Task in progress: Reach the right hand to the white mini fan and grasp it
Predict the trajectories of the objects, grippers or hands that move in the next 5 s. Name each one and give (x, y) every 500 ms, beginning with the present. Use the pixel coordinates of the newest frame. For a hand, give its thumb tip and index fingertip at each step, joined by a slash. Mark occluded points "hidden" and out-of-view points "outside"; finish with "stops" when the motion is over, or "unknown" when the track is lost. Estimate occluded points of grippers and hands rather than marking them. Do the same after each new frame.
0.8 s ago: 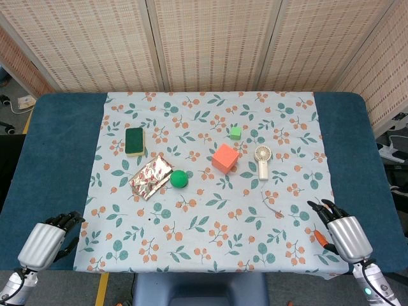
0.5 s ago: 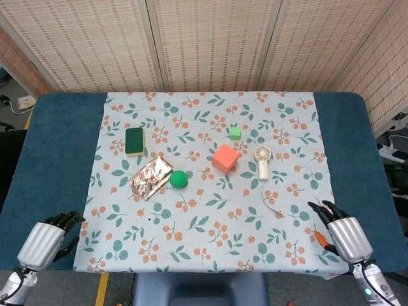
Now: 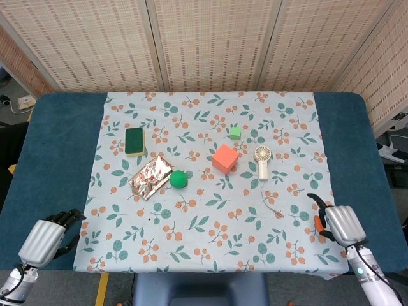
right robot hand: (316, 217)/(307, 194) (296, 189)/(288, 169) (284, 183)/(277, 167) (279, 181)/(272, 166) (275, 180)/(268, 164) (273, 179)/(266, 164) (272, 179)/(265, 163) (271, 178)/(264, 163) stops

